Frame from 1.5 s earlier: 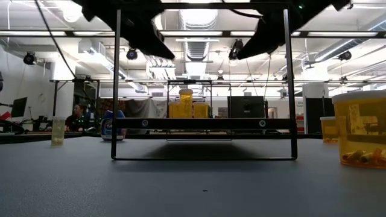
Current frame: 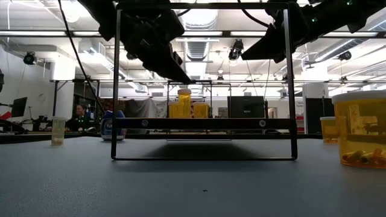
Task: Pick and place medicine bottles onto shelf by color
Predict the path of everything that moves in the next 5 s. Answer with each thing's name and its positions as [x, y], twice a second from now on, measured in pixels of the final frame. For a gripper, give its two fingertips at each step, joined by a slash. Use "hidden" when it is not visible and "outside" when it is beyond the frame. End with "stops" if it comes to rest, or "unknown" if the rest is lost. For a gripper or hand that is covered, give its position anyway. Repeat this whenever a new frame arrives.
tall amber pill bottle: [185, 104] [180, 104] [165, 104] [165, 104] [164, 104] [159, 104] stops
robot's left gripper: [188, 82]/[188, 82] [181, 89]/[181, 89] [166, 84]/[166, 84] [169, 85]/[169, 85] [166, 89]/[166, 89] [162, 88]/[162, 88] [167, 74]/[167, 74] [166, 45]/[166, 45] [166, 27]/[166, 27] [166, 13]/[166, 13] [159, 33]/[159, 33]
robot's right gripper: [241, 57]/[241, 57] [241, 57]/[241, 57] [242, 58]/[242, 58] [242, 58]/[242, 58] [242, 58]/[242, 58] [242, 58]/[242, 58] [241, 56]/[241, 56] [243, 53]/[243, 53] [267, 76]/[267, 76] [305, 97]/[305, 97] [315, 101]/[327, 99]

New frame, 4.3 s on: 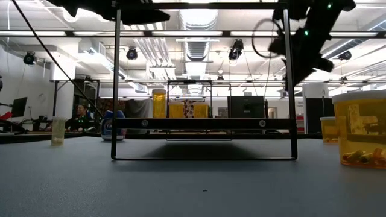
short amber pill bottle: [330, 130] [330, 130] [330, 130] [330, 130] [326, 128] [317, 123] [266, 99] [233, 102] [226, 108] [224, 110] [223, 111]
robot's left gripper: [168, 17]/[168, 17] [162, 24]/[162, 24] [151, 27]/[151, 27] [138, 23]/[138, 23] [133, 18]/[133, 18] stops
robot's right gripper: [288, 91]/[288, 91] [310, 99]/[314, 98] [314, 109]/[333, 105] [319, 123]/[341, 115] [315, 127]/[334, 121] [313, 123]/[327, 120] [256, 92]/[267, 93] [222, 98]/[231, 99] [220, 107]/[229, 106] stops

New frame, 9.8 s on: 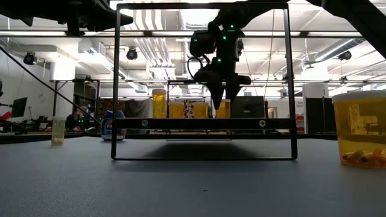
robot's right gripper: [218, 109]/[227, 108] [218, 106]/[230, 106] [218, 88]/[225, 89] [220, 106]/[220, 106] [222, 106]/[222, 106] [222, 106]/[222, 106] [217, 97]/[217, 97] [199, 76]/[199, 76] [187, 68]/[187, 68] stops

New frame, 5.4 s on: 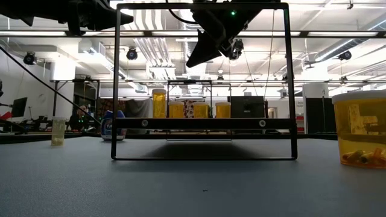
robot's left gripper: [133, 20]/[133, 20] [133, 20]/[133, 20] [134, 18]/[134, 18] [134, 19]/[134, 19] [134, 19]/[134, 19] [134, 19]/[134, 19] [134, 19]/[134, 19] [134, 18]/[134, 18] [136, 17]/[136, 17] [138, 7]/[138, 7] outside
robot's right gripper: [189, 66]/[189, 66] [188, 66]/[188, 66] [187, 65]/[190, 67] [191, 65]/[197, 70] [210, 71]/[216, 75] [235, 79]/[242, 83] [293, 75]/[302, 76] [301, 67]/[305, 67] [301, 44]/[296, 51] [312, 45]/[298, 48] outside/[357, 66]

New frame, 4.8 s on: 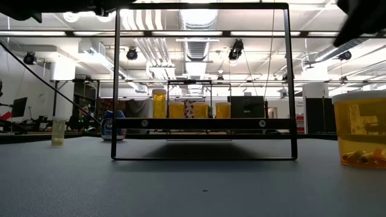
amber bottle with capsules: [367, 129] [367, 129] [367, 129] [367, 129] [367, 117] [337, 87] [268, 62] [226, 65] [200, 86] [186, 102] [186, 107]
robot's right gripper: [376, 32]/[340, 46] outside/[361, 87] outside/[366, 107] outside/[348, 114] [380, 109]/[349, 112] [340, 67]/[330, 76] [264, 50]/[266, 58] [223, 56]/[226, 65] [191, 71]/[195, 76] [185, 97]/[189, 99] [185, 98]/[190, 100]

